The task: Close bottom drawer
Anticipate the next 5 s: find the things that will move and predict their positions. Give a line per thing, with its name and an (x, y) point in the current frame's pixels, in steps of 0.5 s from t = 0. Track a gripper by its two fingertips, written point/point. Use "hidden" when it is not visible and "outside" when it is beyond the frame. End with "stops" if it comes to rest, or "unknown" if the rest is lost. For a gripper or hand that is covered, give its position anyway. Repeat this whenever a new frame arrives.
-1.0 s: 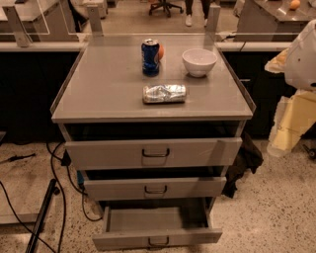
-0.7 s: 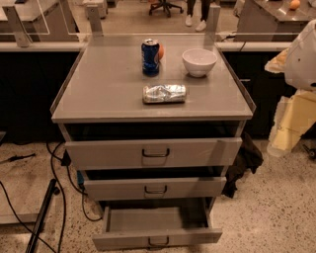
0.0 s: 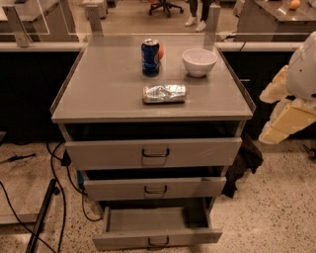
white robot gripper with yellow fingers: (261, 98)/(262, 140) (255, 143)/(254, 155) (242, 187)/(241, 194) (242, 202)/(241, 212) (239, 211)/(239, 220) (235, 224)/(235, 231) (232, 235)/(233, 242) (230, 242)/(231, 249) (230, 244)/(231, 250) (224, 248)/(225, 251) (218, 250)/(219, 251)

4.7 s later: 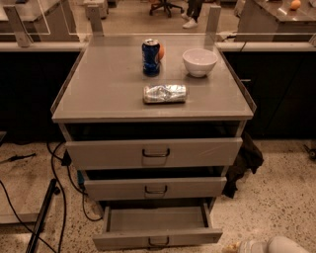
grey drawer with black handle: (157, 225) (157, 225) (157, 225) (157, 225) (157, 225) (157, 224) (157, 220) (157, 217) (157, 213) (157, 209) (157, 207)
white robot gripper with yellow fingers: (222, 250)/(224, 251) (216, 251)/(217, 251) (211, 251)/(213, 251) (204, 248)/(204, 251) (197, 244)/(198, 248) (193, 239)/(193, 243) (190, 234)/(189, 238) (187, 229)/(187, 232) (185, 224)/(184, 227) (182, 218)/(181, 221) (180, 214)/(179, 218)

